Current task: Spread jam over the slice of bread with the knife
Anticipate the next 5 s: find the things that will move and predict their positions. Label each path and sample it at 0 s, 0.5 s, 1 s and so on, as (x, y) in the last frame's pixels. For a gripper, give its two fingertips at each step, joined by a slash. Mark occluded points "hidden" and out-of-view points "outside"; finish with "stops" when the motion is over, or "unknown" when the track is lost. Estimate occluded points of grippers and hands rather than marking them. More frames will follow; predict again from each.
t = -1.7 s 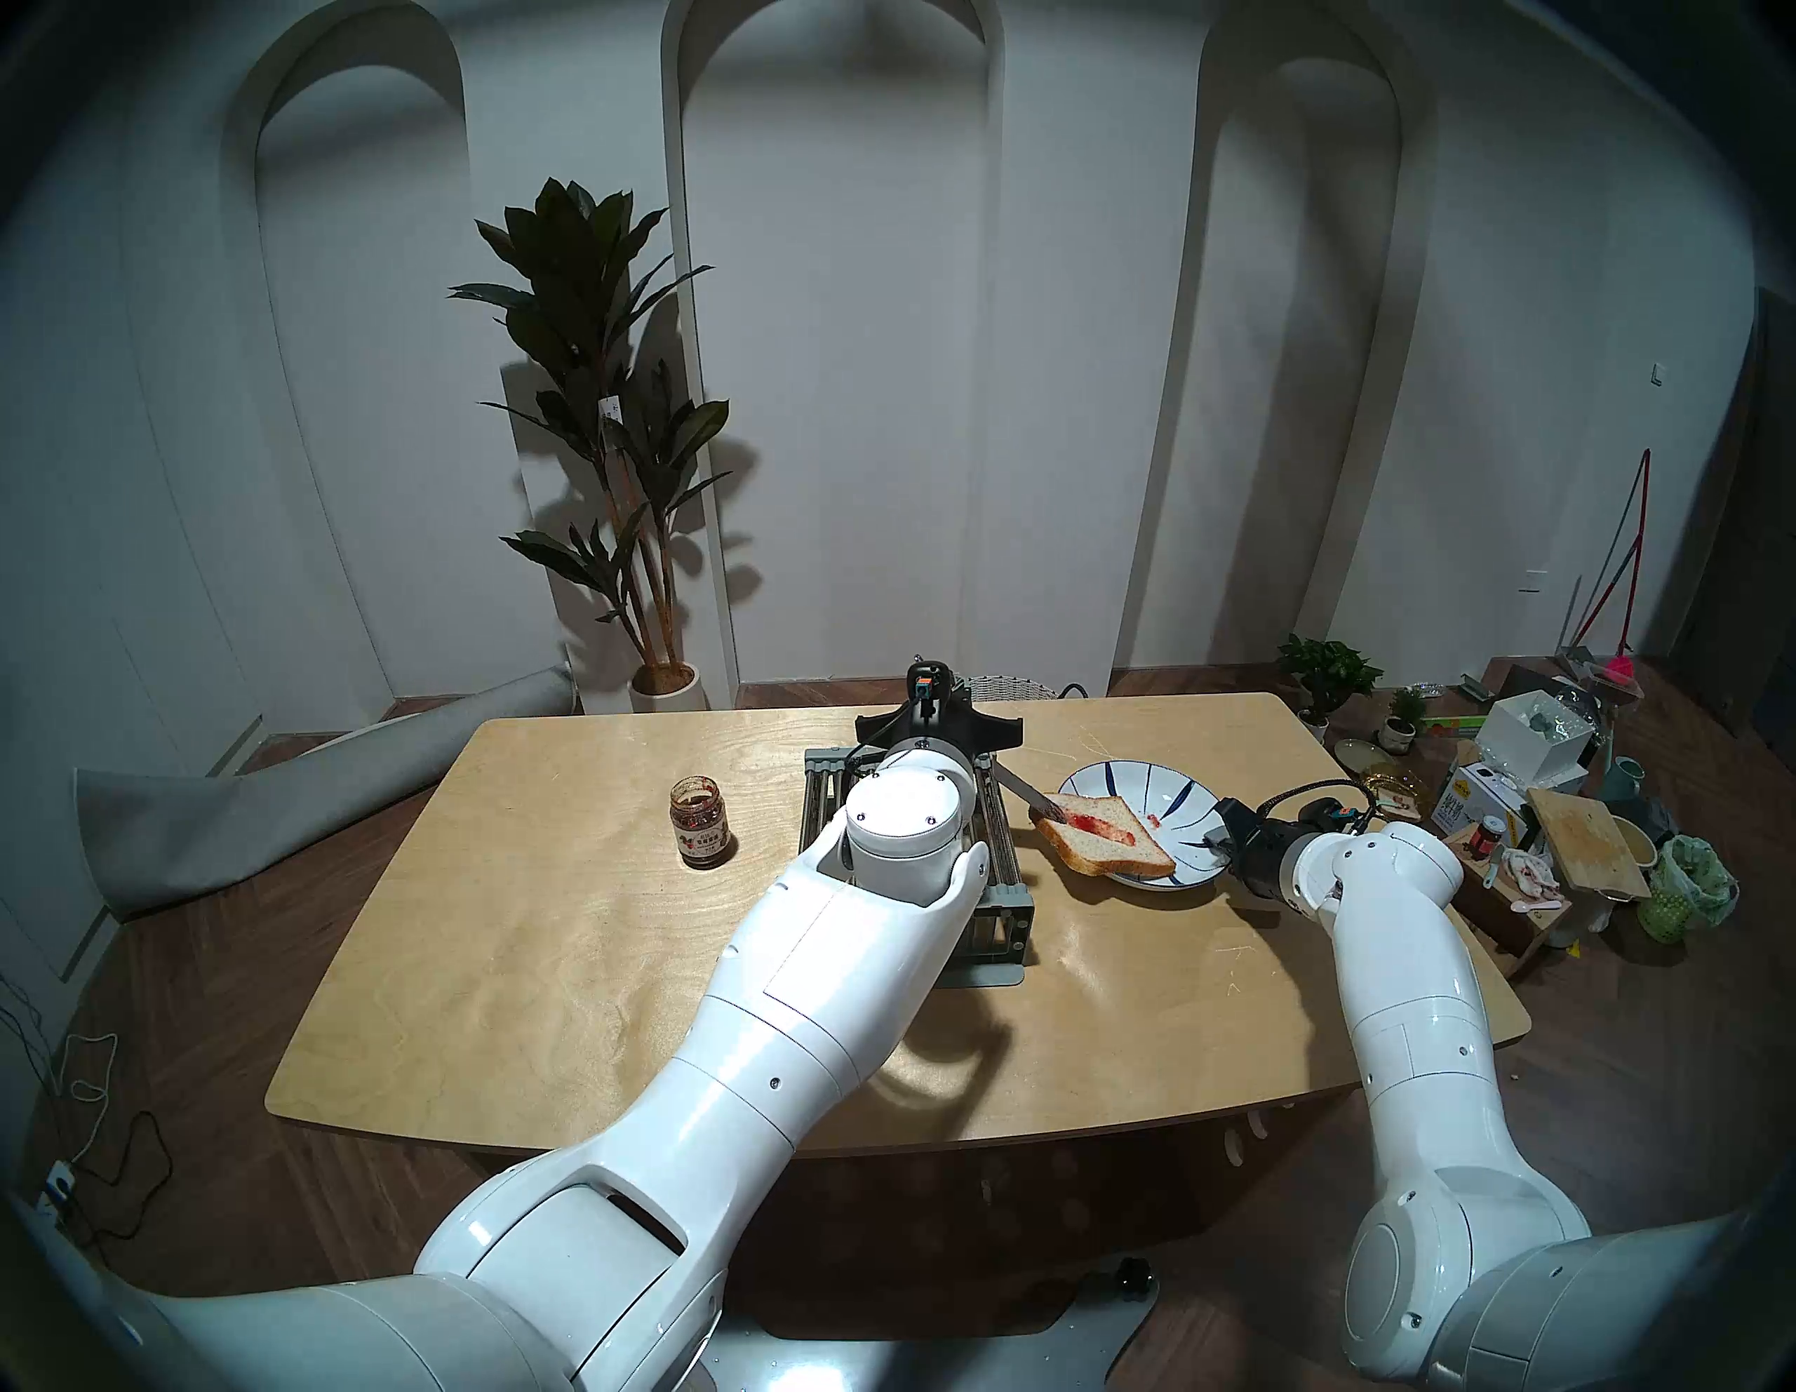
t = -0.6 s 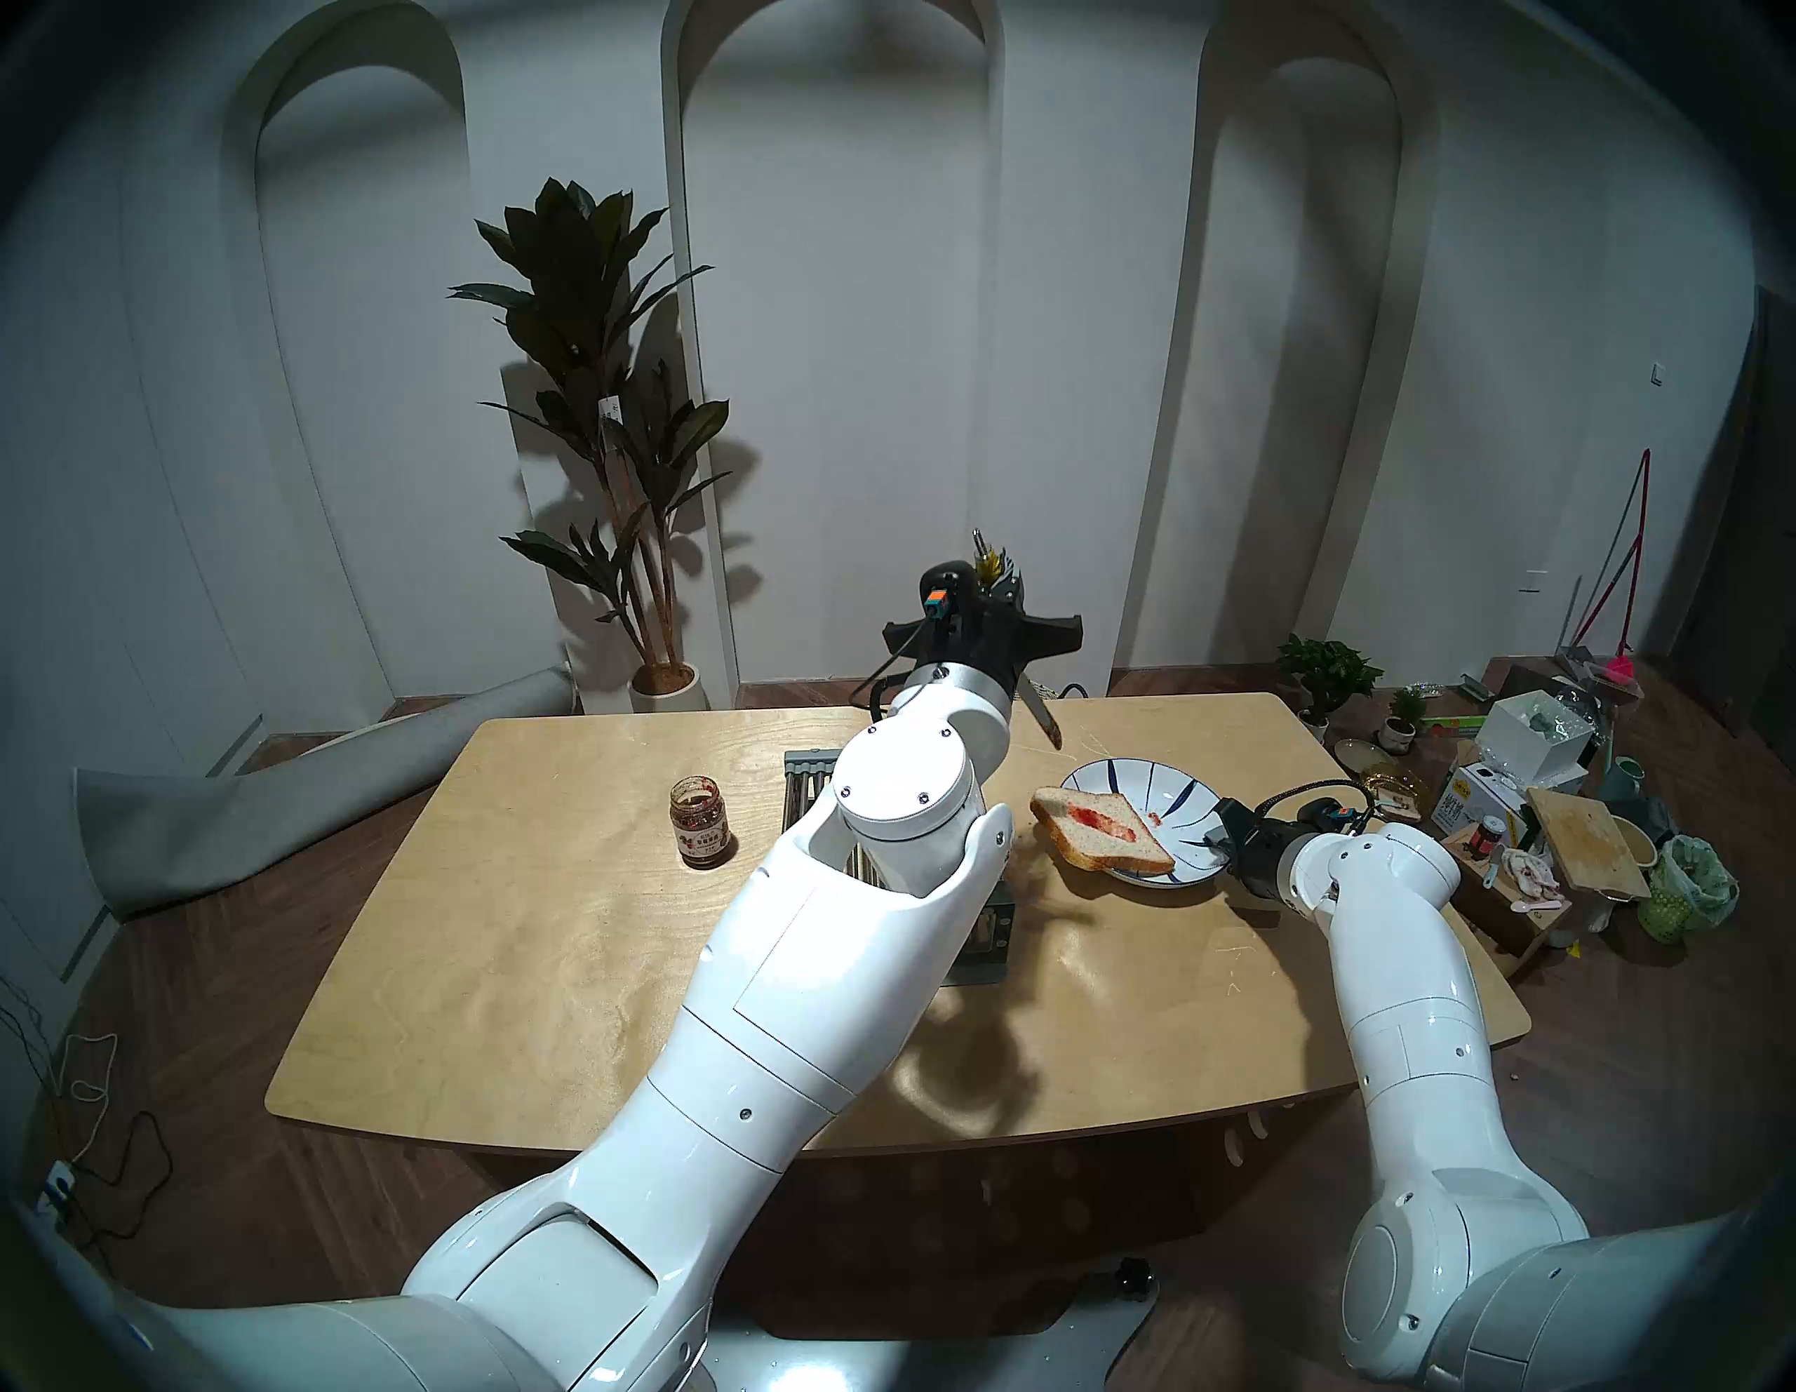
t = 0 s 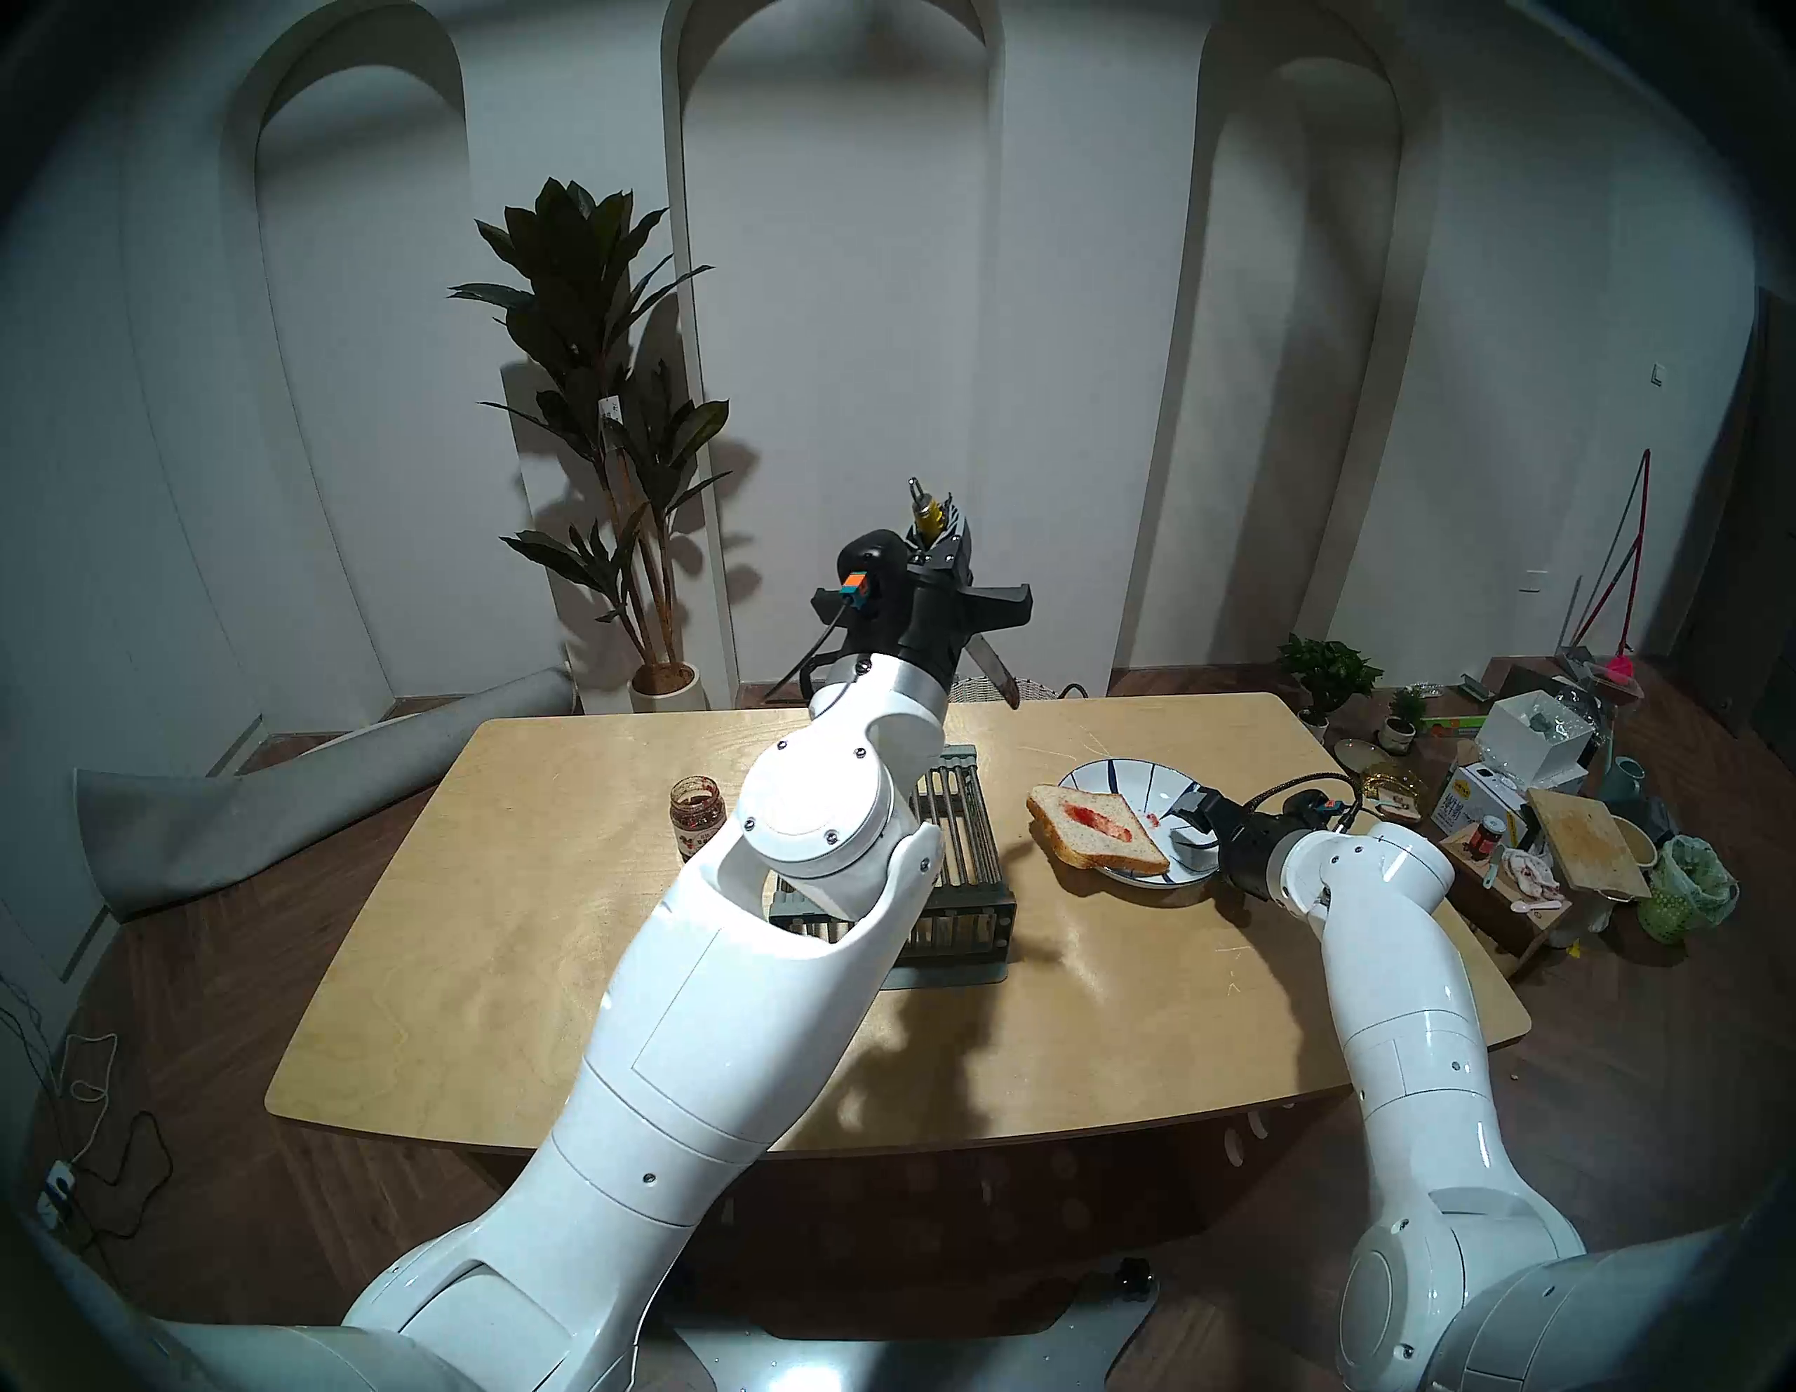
yellow-handled knife: (968, 609) (908, 615) (852, 624) (835, 671) (824, 692) (826, 702) (829, 731) (830, 766) (828, 780) (819, 796) (817, 831)
robot's left gripper: (938, 501)/(946, 501) (892, 514)/(901, 514) (834, 531)/(843, 532) (824, 628)/(832, 630) (814, 626)/(822, 628) (820, 641)/(828, 643) (822, 673)/(830, 675) (830, 702)/(836, 704) (830, 714)/(837, 715) (817, 736)/(824, 738) (816, 757)/(824, 758)
robot's right gripper: (1184, 827)/(1183, 825) (1231, 852)/(1190, 810) (1348, 776)/(1300, 736) (1395, 697)/(1334, 671) (1373, 702)/(1308, 682) (1374, 703)/(1307, 683) (1375, 698)/(1307, 677) (1377, 695)/(1310, 672) (1374, 696)/(1307, 674) (1356, 689)/(1289, 668) (1356, 682)/(1288, 661)

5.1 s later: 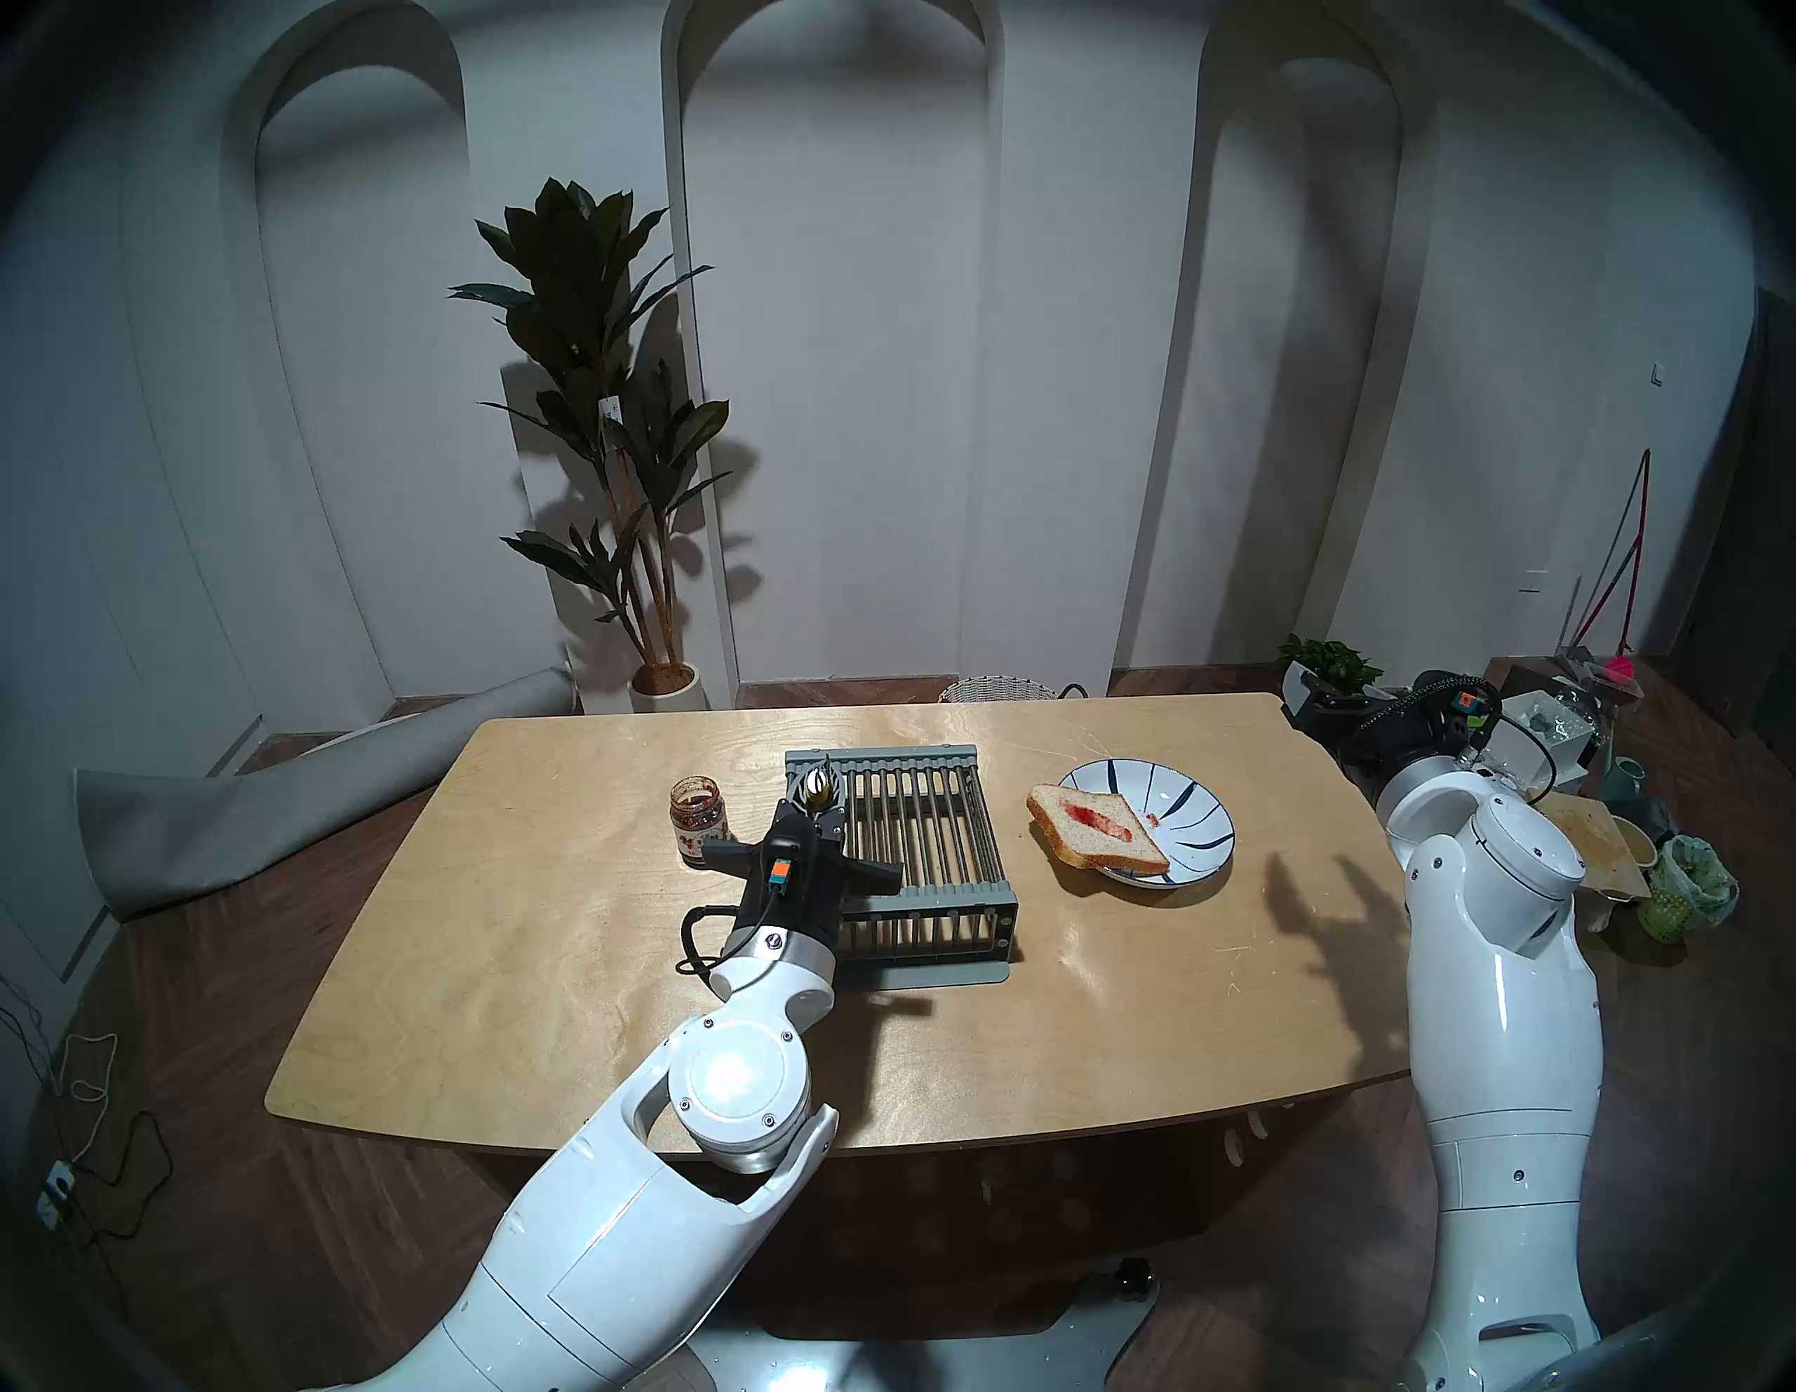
yellow-handled knife: (817, 839) (814, 862) (809, 871) (805, 881) (800, 887) (803, 892) (803, 895) (812, 895) (805, 895) hidden (800, 892)
robot's left gripper: (817, 765)/(826, 766) (815, 796)/(823, 797) (813, 818)/(821, 819) (815, 838)/(832, 840) (780, 831)/(861, 841) (783, 842)/(874, 858) (784, 841)/(871, 867) (779, 836)/(836, 859) (758, 798)/(827, 826) (718, 734)/(821, 747) (612, 653)/(726, 646)
robot's right gripper: (1350, 681)/(1282, 660) (1334, 673)/(1265, 654) (1325, 670)/(1256, 652) (1317, 669)/(1248, 652) (1321, 670)/(1251, 653) (1321, 671)/(1252, 652) (1321, 671)/(1253, 653) (1325, 674)/(1257, 655) (1330, 677)/(1263, 657) (1337, 676)/(1270, 656) (1313, 671)/(1246, 653)

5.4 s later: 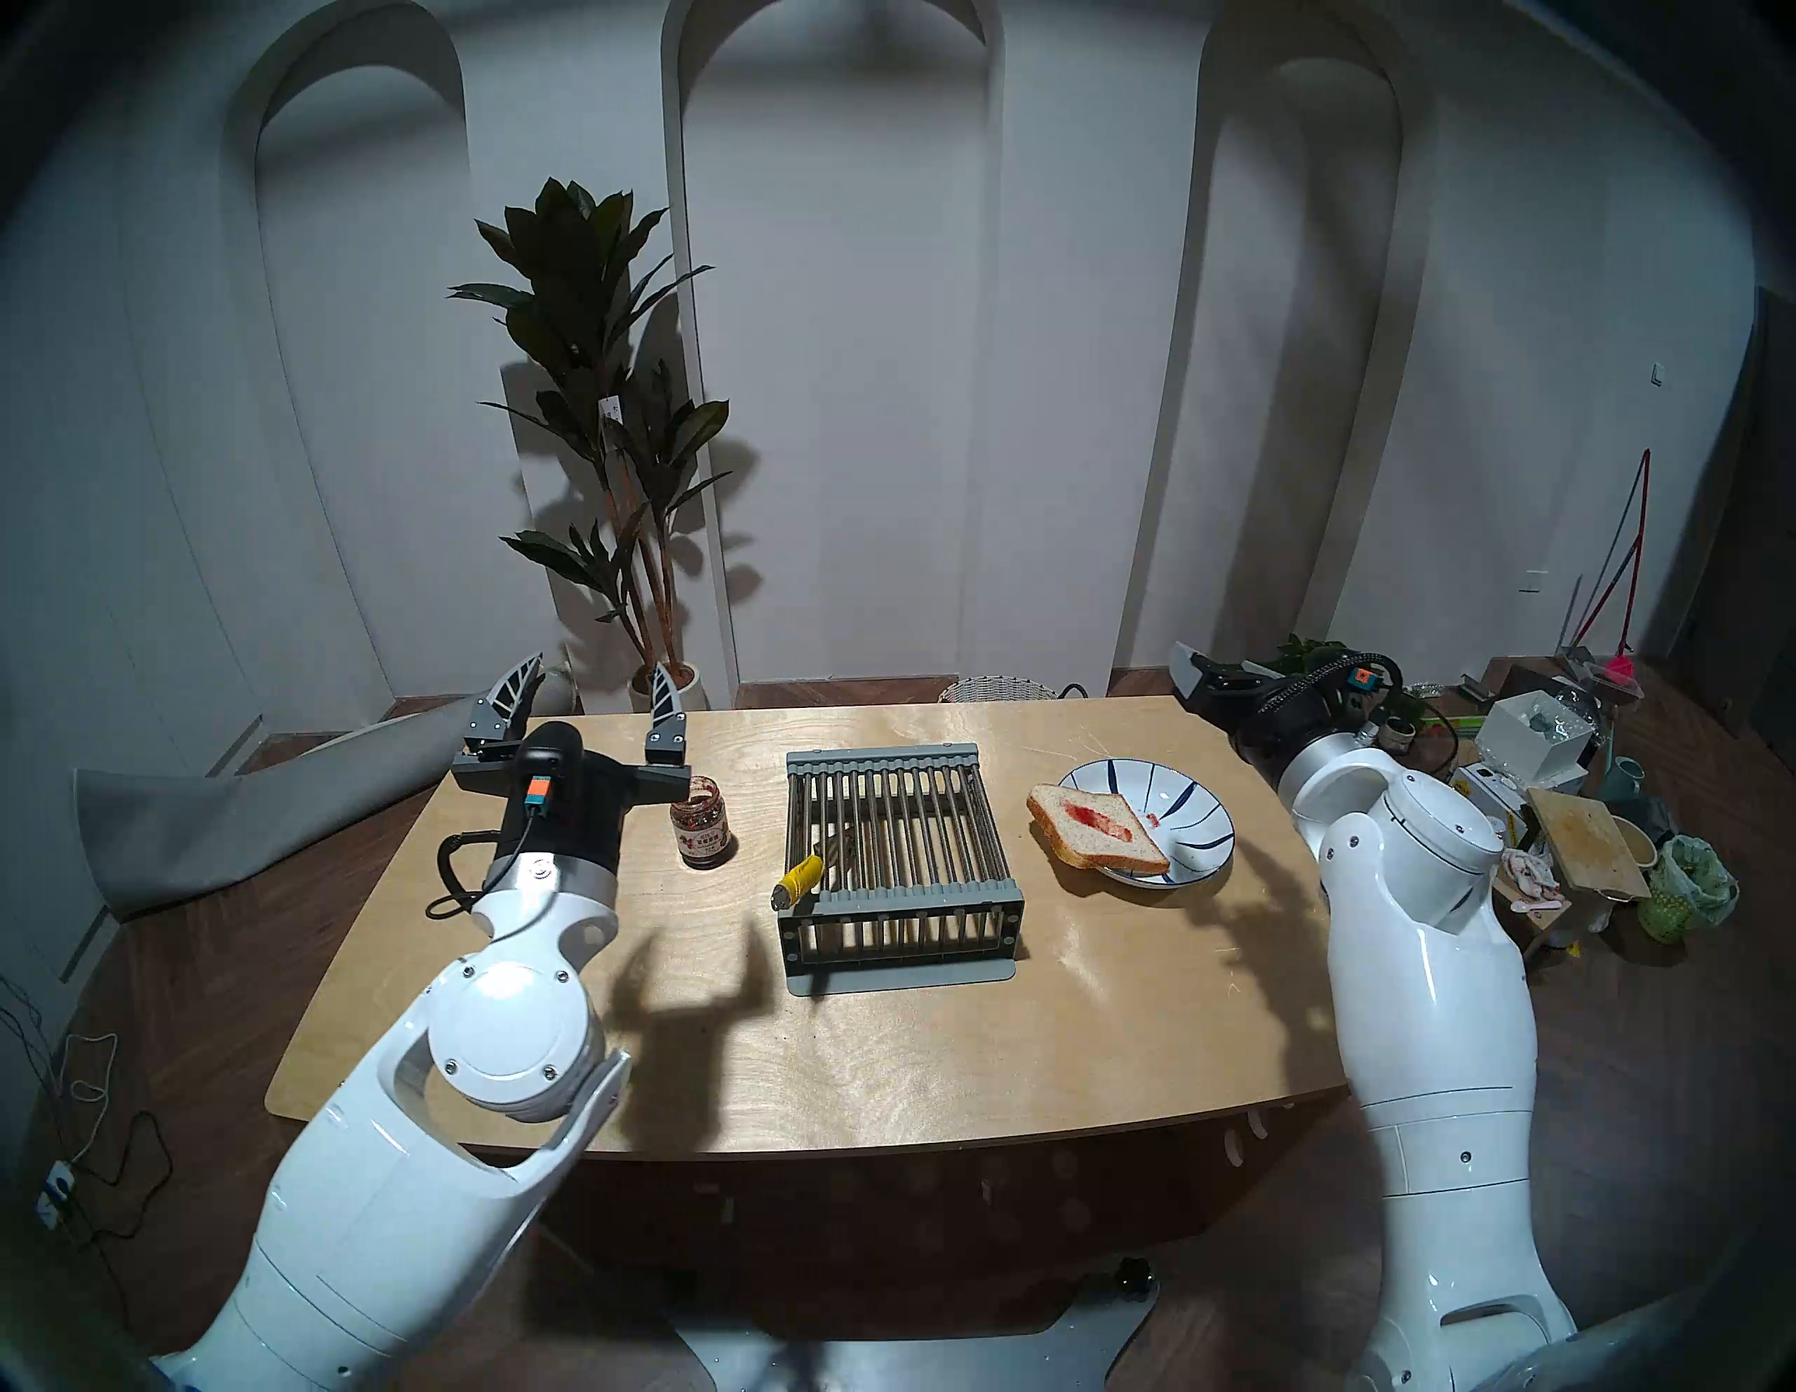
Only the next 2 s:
robot's left gripper: (537, 658)/(646, 666) (526, 661)/(619, 679) (554, 677)/(631, 691) (577, 680)/(643, 700) (566, 685)/(637, 699)
robot's right gripper: (1229, 660)/(1165, 643) (1169, 669)/(1106, 657) stops

